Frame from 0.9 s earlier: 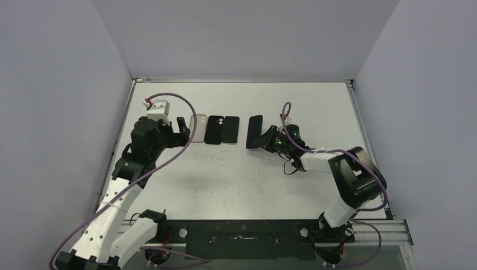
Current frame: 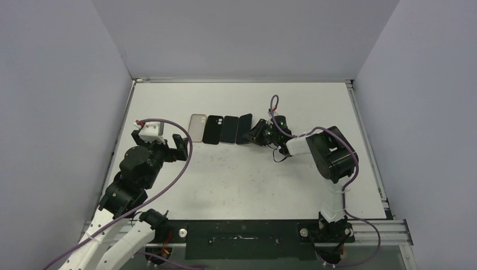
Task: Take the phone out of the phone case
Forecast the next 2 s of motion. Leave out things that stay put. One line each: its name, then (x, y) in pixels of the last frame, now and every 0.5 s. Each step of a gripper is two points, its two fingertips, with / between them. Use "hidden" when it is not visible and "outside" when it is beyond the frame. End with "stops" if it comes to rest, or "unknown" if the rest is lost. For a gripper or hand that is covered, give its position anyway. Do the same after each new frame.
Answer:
robot's left gripper: (162, 135)/(186, 137) (162, 136)/(187, 138) (159, 136)/(184, 138) (146, 137)/(171, 137) (131, 146)/(156, 142)
robot's right gripper: (243, 137)/(244, 137) (239, 134)/(248, 139) (252, 141)/(268, 143) (301, 128)/(325, 130) (328, 139)/(352, 146)

